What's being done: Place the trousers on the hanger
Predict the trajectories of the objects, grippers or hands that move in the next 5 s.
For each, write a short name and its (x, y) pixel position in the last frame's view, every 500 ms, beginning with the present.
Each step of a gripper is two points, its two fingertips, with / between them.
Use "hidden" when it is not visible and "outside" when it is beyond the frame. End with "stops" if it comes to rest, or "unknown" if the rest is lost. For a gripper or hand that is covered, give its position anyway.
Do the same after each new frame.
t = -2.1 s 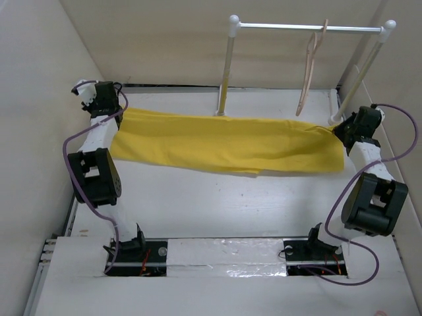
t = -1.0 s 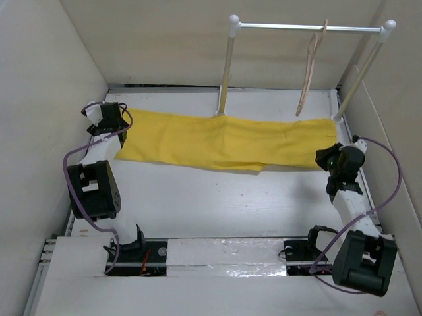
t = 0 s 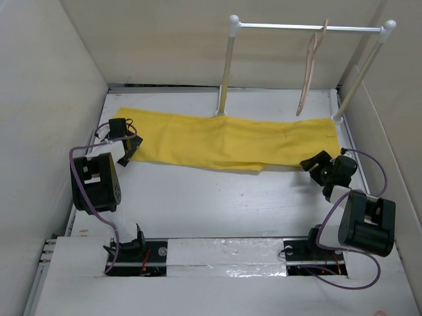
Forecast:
yellow trousers: (226, 141) (227, 141) (224, 146) (213, 165) (210, 171) (210, 171) (208, 171) (204, 171) (186, 171) (188, 172) (216, 172)
robot's left gripper: (128, 160)/(139, 145) (134, 148)/(135, 147) (128, 154)/(129, 152) (114, 176)/(118, 171) (161, 140)/(163, 138) (204, 146)/(205, 146) (200, 156)/(202, 155) (200, 158)/(202, 158) (201, 174)/(203, 174) (207, 193)/(209, 193) (266, 194)/(268, 194)
robot's right gripper: (301, 162)/(310, 170) (303, 161)/(303, 161) (307, 164)/(307, 164) (308, 172)/(316, 177) (314, 175)/(327, 187) (333, 185)/(341, 201) (334, 182)/(340, 196) (326, 170)/(326, 170) (252, 156)/(252, 156) (272, 118)/(272, 118) (295, 107)/(295, 107)

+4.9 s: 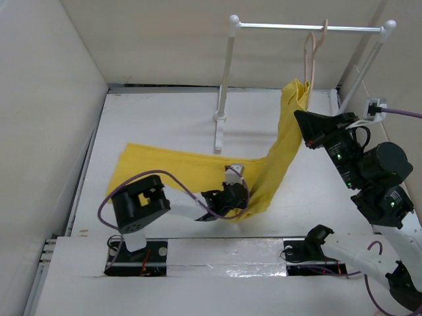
yellow trousers: (211, 171) (227, 176) (218, 177) (199, 188) stops
robot's left gripper: (246, 195)/(247, 195) (240, 173)/(245, 173) (167, 132)/(170, 131) (127, 145)/(129, 143) (174, 151)/(179, 150) (179, 181)/(183, 179) (177, 180)/(181, 178) (194, 166)/(196, 166) (206, 161)/(207, 162) stops
robot's right gripper: (295, 109)/(295, 109) (276, 103)/(276, 103) (218, 95)/(218, 95) (137, 170)/(147, 163) (193, 182)/(193, 182) (211, 228)/(211, 228) (219, 202)/(219, 202) (225, 210)/(225, 210) (298, 119)/(298, 119) (307, 74)/(330, 79) (310, 85)/(315, 86)

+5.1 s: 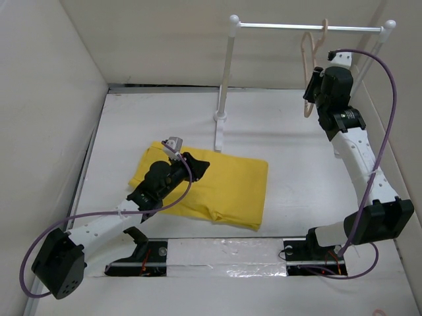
beige plastic hanger: (312, 68) (307, 68) (316, 76) (280, 142) (274, 151) (273, 151) (278, 153) (271, 161) (268, 179) (266, 186) (265, 186)
robot's left gripper: (204, 162)/(209, 162) (204, 162)/(209, 162) (204, 161)/(210, 162) (218, 161)/(225, 163) (261, 139)/(273, 142) (278, 132)/(292, 136) (278, 134)/(281, 134) (266, 144)/(268, 145) (259, 159)/(261, 160) (250, 171)/(252, 171) (248, 172)/(250, 172)
robot's right gripper: (309, 85)/(315, 86) (312, 86)/(312, 86) (320, 98)/(320, 98) (289, 157)/(289, 157) (281, 172)/(281, 172) (280, 173)/(280, 173) (280, 173)/(281, 173) (272, 175)/(285, 175) (275, 179)/(275, 179) (261, 190)/(269, 190) (256, 193)/(262, 192)

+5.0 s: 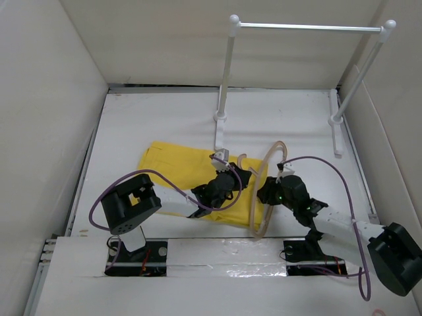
yellow trousers: (200, 185) (205, 184) (216, 180) (225, 179) (224, 179) (220, 182) (222, 184) (223, 181) (224, 178) (228, 172) (239, 149)
beige plastic hanger: (265, 186) (251, 184) (229, 182) (220, 182) (216, 182) (217, 177) (221, 175) (224, 168) (229, 159) (236, 151) (253, 128)
robot's left gripper: (248, 172)/(250, 172) (235, 169)/(237, 169) (211, 170)/(214, 169) (204, 170)/(206, 170) (201, 168)/(204, 168) (206, 164)/(209, 163) (215, 159)/(217, 159) (217, 159)/(219, 159) (230, 144)/(241, 146) (227, 124)/(246, 132) (192, 141)/(210, 143)
robot's right gripper: (256, 193)/(262, 192) (265, 186)/(265, 186) (279, 175)/(279, 175) (286, 171)/(286, 171) (286, 173)/(286, 173) (272, 168)/(285, 168) (222, 188)/(233, 184) (218, 185)/(219, 185) (221, 174)/(222, 174) (233, 168)/(234, 167) (253, 136)/(255, 136)

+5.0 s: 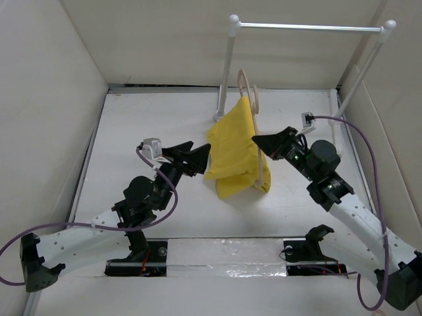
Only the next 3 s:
yellow trousers: (239, 149) (270, 130) (272, 107) (292, 100) (291, 103) (294, 101) (286, 96)
beige plastic hanger: (253, 128) (277, 103) (291, 75) (302, 66) (306, 68) (308, 68) (302, 65)
robot's left gripper: (192, 141)/(210, 143) (193, 153)/(210, 156) (197, 155)/(215, 159) (196, 155)/(214, 158) (197, 155)/(215, 159) (198, 156)/(216, 160) (200, 156)/(219, 160)
robot's right gripper: (253, 135)/(255, 136) (275, 104)/(276, 105) (295, 80)/(296, 81) (306, 68)/(306, 69) (308, 71)/(309, 72) (310, 70)/(311, 72) (314, 67)/(328, 74)

